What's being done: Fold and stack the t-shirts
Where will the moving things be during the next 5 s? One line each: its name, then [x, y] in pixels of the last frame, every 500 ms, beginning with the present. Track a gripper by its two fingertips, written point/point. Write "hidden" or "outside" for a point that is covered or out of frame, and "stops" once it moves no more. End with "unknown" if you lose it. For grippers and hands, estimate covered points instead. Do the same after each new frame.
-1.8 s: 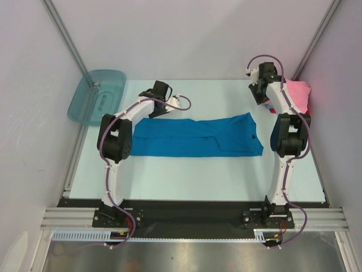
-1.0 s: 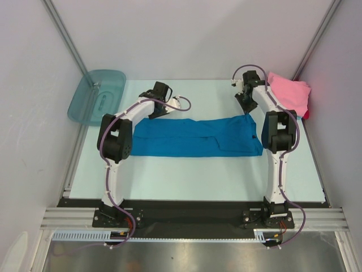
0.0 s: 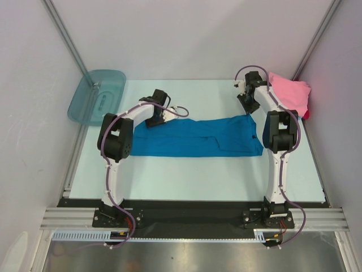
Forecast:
robot's left gripper: [147, 121]/[148, 127] [146, 120]/[148, 127] [146, 119]/[148, 127] [145, 119]/[147, 126] [144, 118]/[146, 126] [146, 112]/[148, 120] [145, 117]/[147, 125] [144, 118]/[145, 126] [141, 116]/[143, 124] stops
robot's right gripper: [248, 114]/[250, 113] [249, 114]/[249, 114] [252, 114]/[252, 114] [257, 116]/[257, 116] [258, 114]/[262, 112] [249, 110]/[249, 110] [252, 118]/[252, 118] [257, 119]/[257, 119] [259, 120]/[259, 120] [256, 114]/[256, 114] [245, 116]/[245, 116]

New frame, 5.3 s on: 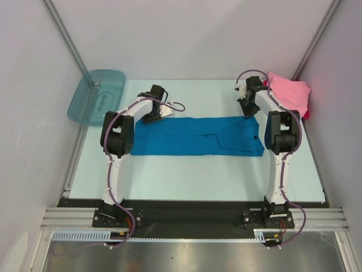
blue t-shirt: [198, 136] [198, 136] [198, 135] [198, 135] [198, 135] [198, 135] [198, 135] [198, 135] [199, 133] [201, 131] [204, 128]
robot's left gripper: [142, 115]/[144, 123] [141, 114]/[143, 122] [139, 113]/[141, 121] [138, 111]/[140, 119] [128, 100]/[132, 108] [148, 102]/[148, 102] [146, 115]/[146, 115] [145, 112]/[145, 112] [144, 112]/[144, 112] [137, 109]/[137, 109] [125, 108]/[125, 108]
robot's right gripper: [247, 118]/[247, 118] [249, 118]/[249, 118] [255, 117]/[255, 117] [254, 116]/[255, 116] [258, 106]/[260, 105] [251, 118]/[251, 118] [248, 126]/[248, 126] [250, 125]/[250, 125] [252, 120]/[252, 120] [252, 112]/[252, 112] [251, 103]/[251, 103]

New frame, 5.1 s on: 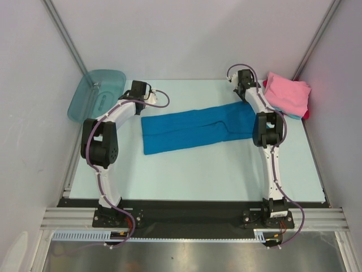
robot's left gripper: [125, 108]/[125, 108] [126, 106]/[126, 106] [140, 120]/[140, 120] [146, 135]/[146, 135] [148, 144]/[148, 144] [149, 147]/[149, 147] [148, 152]/[148, 152] [150, 140]/[150, 140] [155, 147]/[155, 147] [155, 150]/[155, 150] [158, 161]/[158, 161]
robot's right gripper: [250, 100]/[250, 100] [240, 94]/[250, 86] [248, 109]/[252, 107] [271, 114]/[271, 114] [276, 103]/[276, 103] [272, 105]/[272, 105] [271, 105]/[271, 105] [269, 106]/[269, 106] [269, 104]/[269, 104] [265, 103]/[265, 103] [249, 103]/[249, 103]

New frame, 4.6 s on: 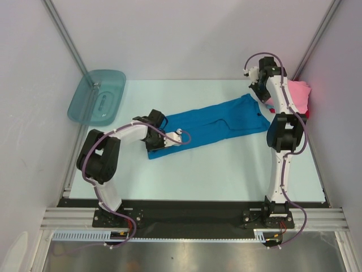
blue t-shirt: [205, 126] [205, 127] [203, 128] [198, 129] stops
robot's left gripper: [156, 152]/[156, 152] [158, 162]/[158, 162] [156, 163]/[156, 163] [139, 155]/[139, 155] [137, 129]/[137, 129] [137, 139]/[137, 140] [138, 146]/[139, 147] [138, 147]/[138, 147] [138, 139]/[138, 139] [137, 141]/[138, 146] [138, 145]/[138, 145]
robot's right gripper: [263, 102]/[263, 102] [246, 104]/[246, 104] [245, 105]/[245, 105] [249, 104]/[249, 104] [245, 104]/[245, 104] stops

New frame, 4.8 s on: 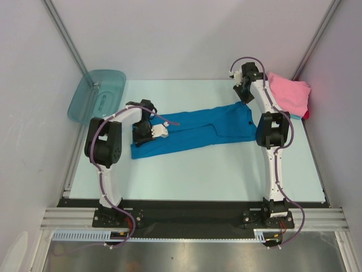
robot's left gripper: [138, 144]/[139, 147] [138, 144]/[138, 144] [138, 140]/[138, 142] [135, 139]/[135, 144] [133, 141]/[133, 143] [132, 140]/[133, 143] [132, 141]/[132, 143] [132, 141]/[133, 144] [133, 144]/[133, 144] [134, 139]/[134, 139] [132, 135]/[132, 135]

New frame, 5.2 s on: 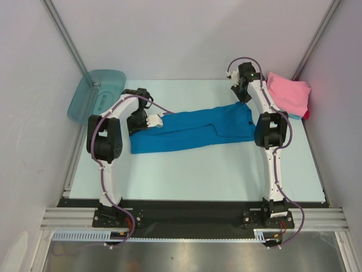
blue t-shirt: [195, 129] [195, 129] [195, 129] [195, 129] [195, 129] [195, 129] [195, 129] [195, 129] [194, 129] [190, 128] [184, 126]
robot's left gripper: [131, 135]/[131, 135] [128, 131]/[129, 138] [130, 117]/[133, 131] [136, 102]/[145, 117] [128, 100]/[141, 112] [128, 99]/[141, 111] [128, 93]/[141, 106] [128, 91]/[141, 104] [128, 91]/[140, 104] [127, 97]/[138, 111] [124, 98]/[135, 113]
robot's right gripper: [242, 104]/[245, 102] [242, 105]/[245, 103] [242, 109]/[243, 109] [226, 110]/[226, 110] [217, 112]/[217, 112] [238, 128]/[238, 128] [249, 139]/[249, 139] [253, 144]/[253, 144] [252, 137]/[252, 137] [247, 121]/[247, 121] [237, 101]/[237, 101]

